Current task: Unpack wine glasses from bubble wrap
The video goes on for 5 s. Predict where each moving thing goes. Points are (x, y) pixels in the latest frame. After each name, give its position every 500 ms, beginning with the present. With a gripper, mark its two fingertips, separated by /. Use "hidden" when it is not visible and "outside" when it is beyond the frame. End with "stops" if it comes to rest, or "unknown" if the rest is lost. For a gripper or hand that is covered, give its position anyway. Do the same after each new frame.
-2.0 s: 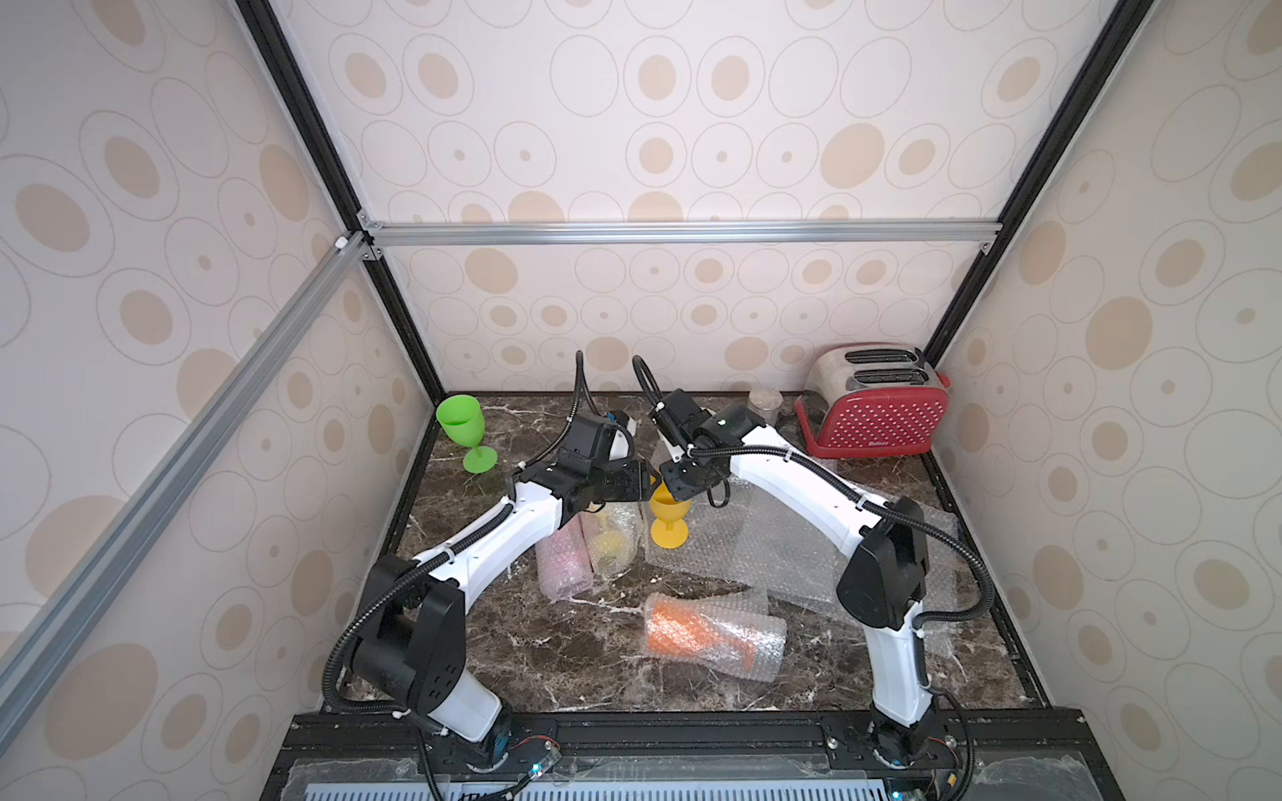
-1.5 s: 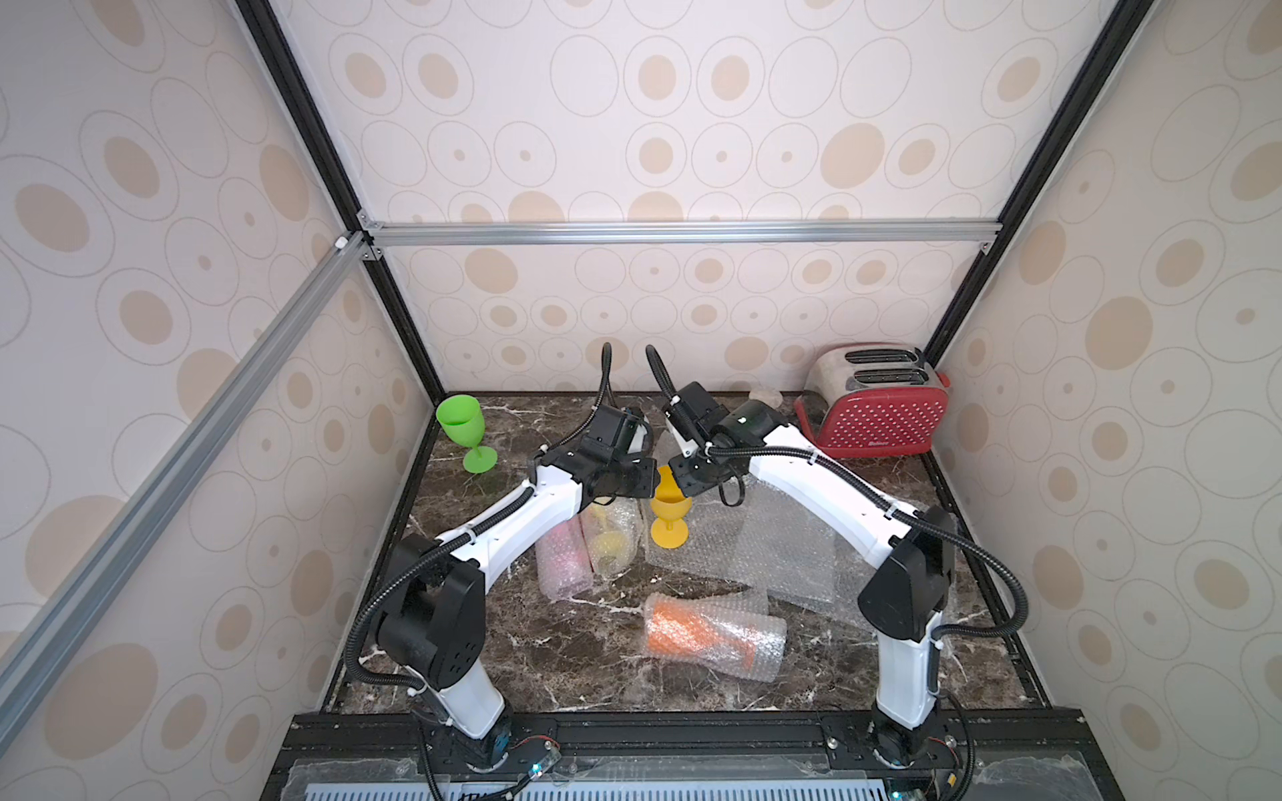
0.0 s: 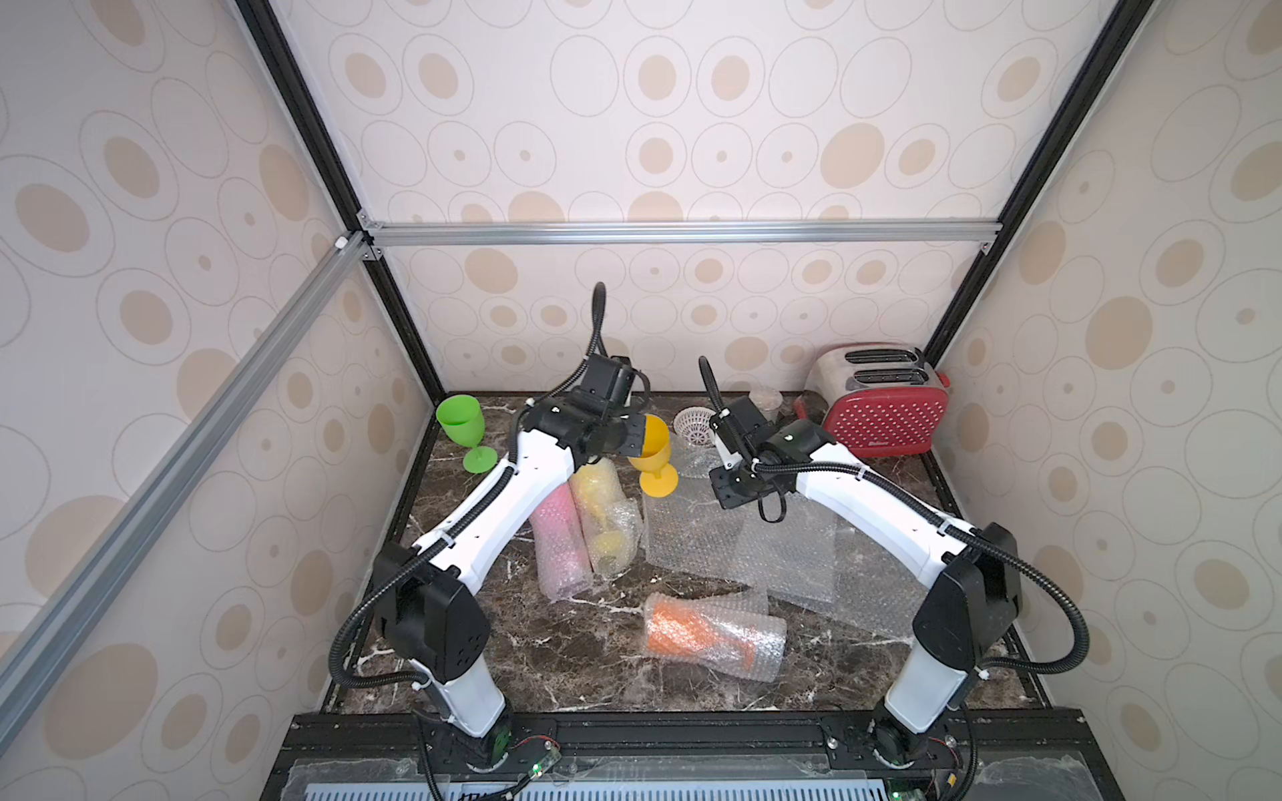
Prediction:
yellow wine glass: (651, 453) (505, 396) (455, 479) (453, 481) stops
robot's left gripper: (625, 432)/(626, 432) (476, 385)/(478, 385) (422, 462)/(424, 461) (418, 471)/(420, 470) (409, 474)/(429, 467) (392, 437)/(419, 427) (490, 411)/(517, 406) (604, 448)/(628, 447) (632, 470)/(654, 470) stops
robot's right gripper: (721, 490)/(733, 487) (718, 493)/(729, 489) (724, 499)/(735, 496) (729, 502)/(740, 499) (729, 503)/(740, 500) (730, 503)/(741, 500) (761, 509)/(773, 508) (817, 539)/(831, 543) (828, 557)/(845, 563) (823, 571)/(836, 576) (831, 572)/(831, 572)

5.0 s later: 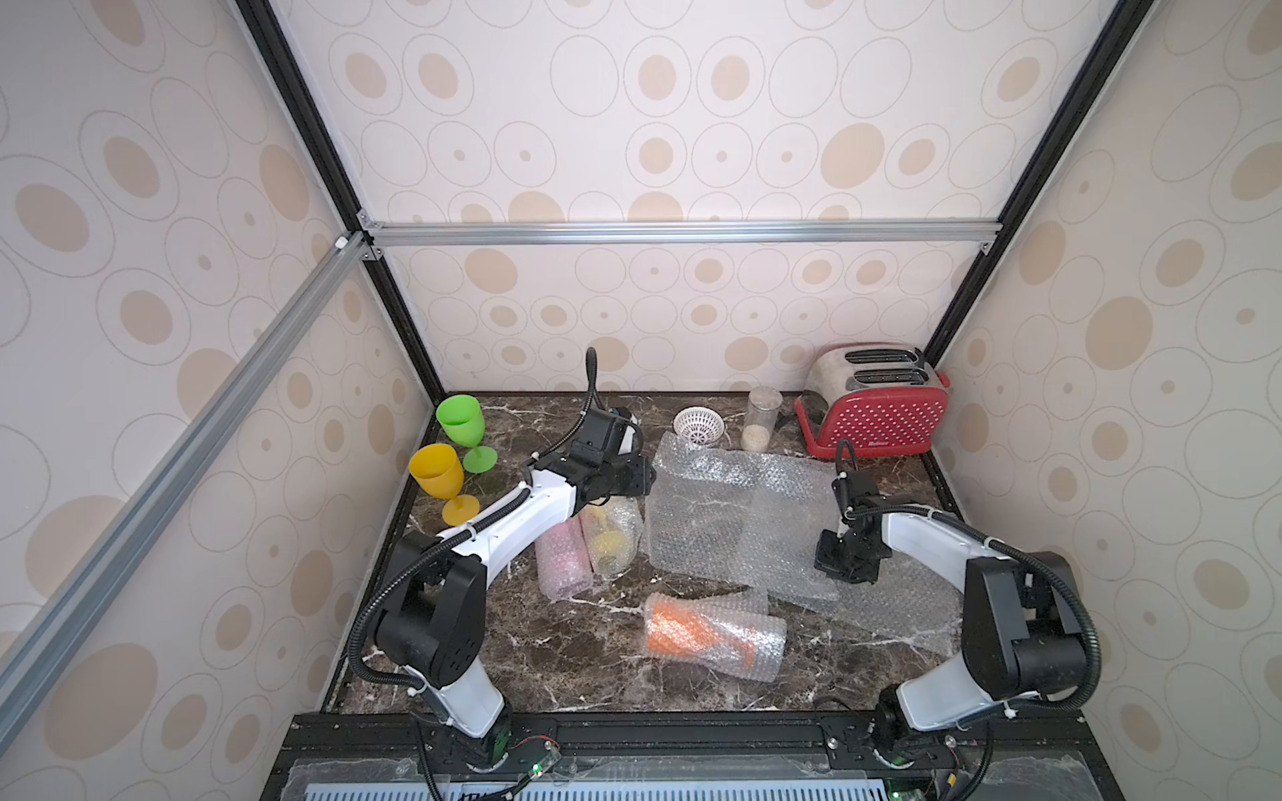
clear bubble wrap sheet: (743, 521) (765, 523) (819, 535) (817, 541) (817, 541) (817, 541) (817, 541) (820, 541) (826, 541) (833, 541) (839, 539)
orange wine glass: (699, 633) (699, 633) (699, 633) (699, 633) (699, 633) (699, 633) (699, 633) (699, 633) (698, 632) (689, 615) (701, 592)
clear bubble wrap sheet: (715, 633) (715, 633) (715, 633) (715, 633) (715, 633) (715, 633) (715, 633) (715, 633) (714, 632) (705, 615) (712, 600)
robot's left gripper: (635, 476)/(656, 476) (635, 478)/(656, 478) (637, 478)/(657, 478) (637, 482)/(657, 482) (632, 491)/(653, 491) (625, 502)/(646, 502) (619, 514)/(640, 512) (619, 516)/(640, 514) (619, 516)/(640, 514) (619, 516)/(640, 514) (619, 502)/(640, 501)
robot's right gripper: (831, 572)/(831, 572) (864, 560)/(864, 560) (926, 573)/(926, 573) (917, 569)/(935, 581) (902, 534)/(933, 553) (757, 549)/(780, 544) (716, 585)/(732, 573) (707, 597)/(718, 588) (709, 600)/(709, 599) (701, 578)/(701, 578) (720, 567)/(720, 567)

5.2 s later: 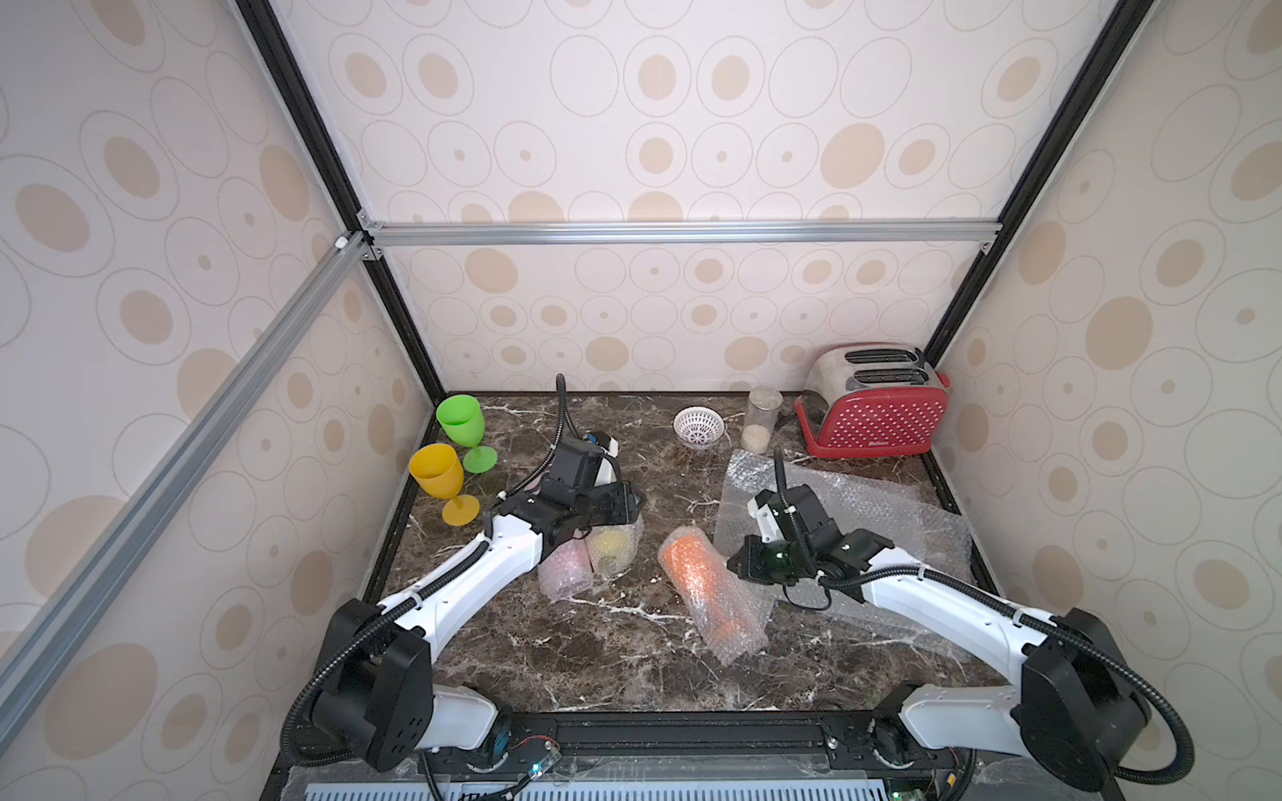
robot's left gripper: (624, 501)/(646, 500) (658, 556)/(686, 557) (676, 588)/(703, 589) (681, 591)/(697, 591) (694, 577)/(695, 577) (693, 570)/(695, 570) stops
robot's right gripper: (728, 564)/(728, 564) (720, 573)/(721, 573) (712, 585)/(714, 585) (711, 582)/(713, 582) (719, 589)/(722, 590) (720, 575)/(733, 574) (713, 566)/(730, 564) (719, 562)/(736, 559) (714, 560)/(731, 555) stops

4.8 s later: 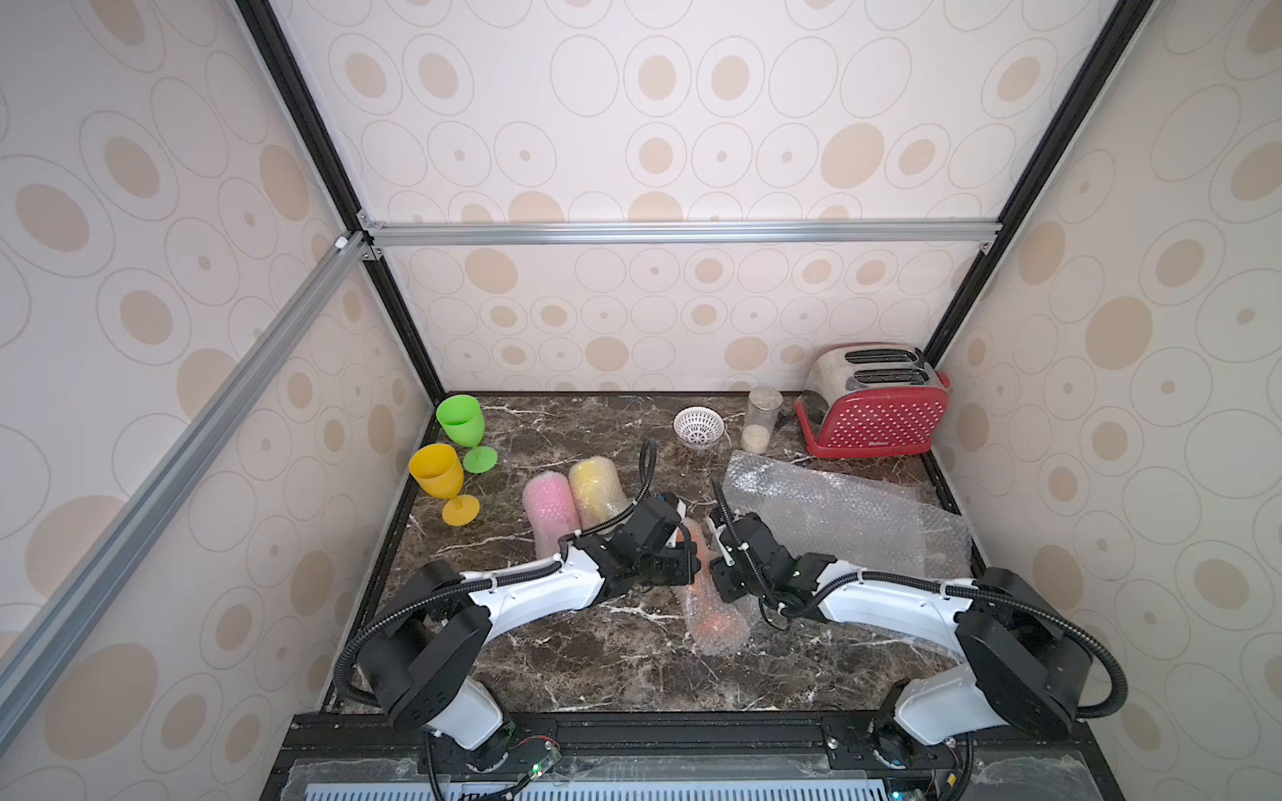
robot's left gripper: (699, 567)/(701, 567) (699, 568)/(701, 568) (698, 570)/(700, 570) (693, 575)/(695, 575) (690, 578)/(691, 578) (686, 579)/(687, 579) (686, 579)/(687, 579) (684, 580)/(685, 580) (677, 583)/(678, 583) (668, 579)/(694, 573) (668, 585)/(681, 582)
robot's right gripper: (710, 566)/(726, 558) (705, 560)/(722, 551) (703, 551)/(720, 543) (704, 548)/(722, 542) (705, 549)/(723, 543) (699, 561)/(716, 552) (694, 556)/(711, 546) (685, 539)/(704, 529) (684, 533)/(702, 524) (686, 538)/(704, 530) (690, 550)/(707, 543)

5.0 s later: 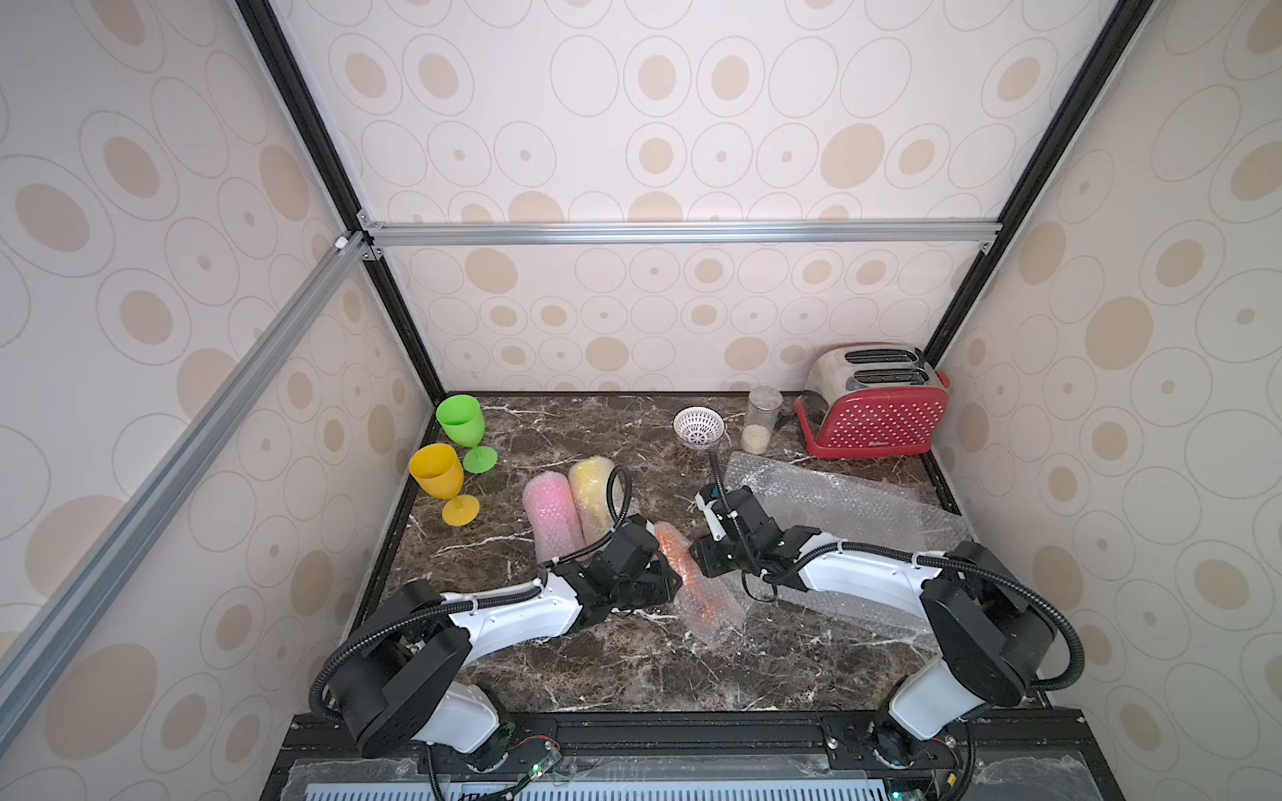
robot's left gripper: (668, 585)/(681, 582) (674, 583)/(676, 583) (678, 582)/(679, 582) (679, 582)/(680, 582) (676, 585)/(677, 584) (673, 589)/(675, 590) (674, 589)/(675, 589) (664, 579)/(672, 579) (645, 567)/(671, 567) (661, 577)/(686, 577) (666, 594)/(678, 594)

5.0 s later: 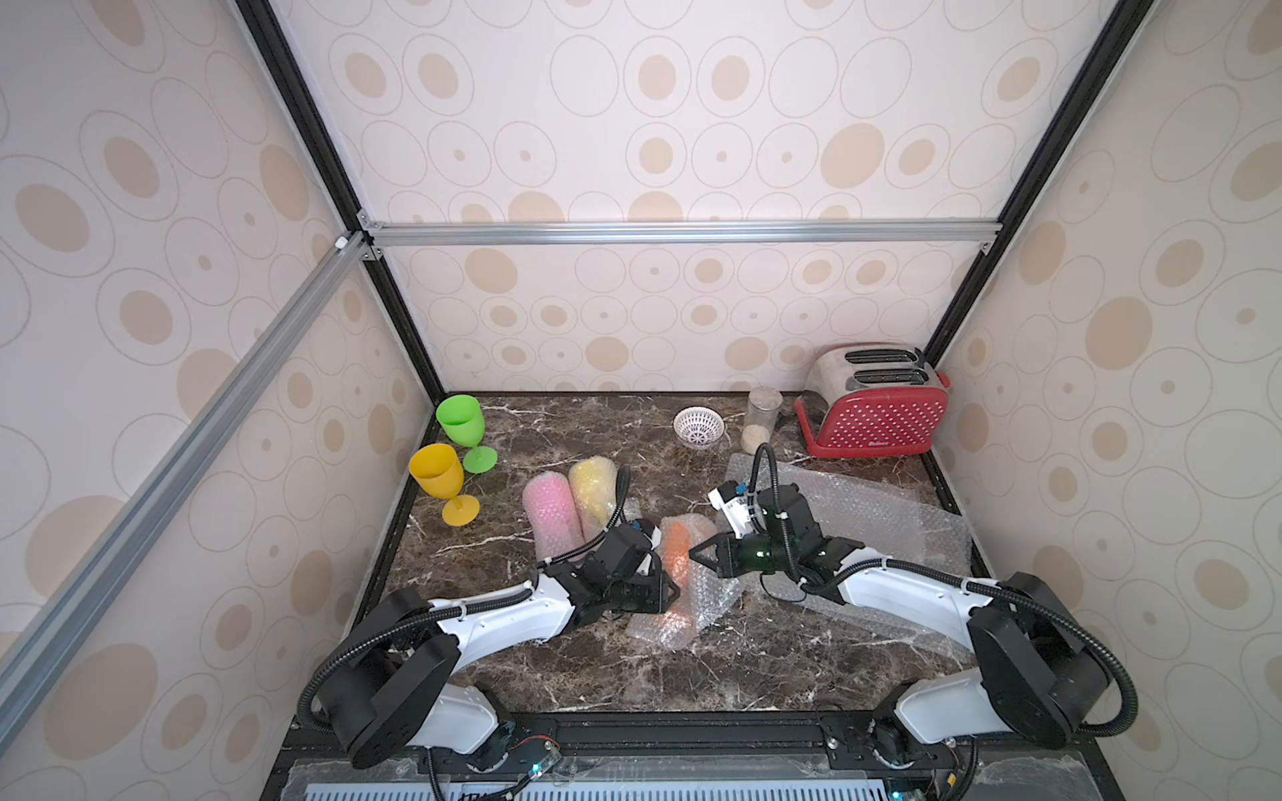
orange wine glass: (675, 573) (676, 571) (675, 569) (677, 572) (679, 573) (678, 573) (686, 573) (695, 578) stops
clear bubble wrap sheet: (687, 581) (693, 577) (705, 577) (704, 582) (705, 583) (709, 580) (722, 579) (729, 592) (735, 601) stops
robot's left gripper: (665, 594)/(680, 595) (661, 592)/(663, 592) (638, 590)/(640, 589) (634, 558)/(661, 556) (642, 551)/(674, 554) (655, 539)/(683, 542) (665, 536)/(667, 536) (635, 555)/(637, 555) (620, 562)/(640, 559) (617, 548)/(641, 544) (621, 541)/(646, 537)
robot's right gripper: (690, 553)/(690, 553) (716, 547)/(716, 547) (760, 556)/(760, 556) (752, 576)/(752, 576) (743, 572)/(743, 572) (741, 569)/(741, 569) (766, 561)/(766, 561) (811, 580)/(811, 580) (799, 589)/(817, 597) (816, 569)/(845, 579) (761, 577)/(784, 578)

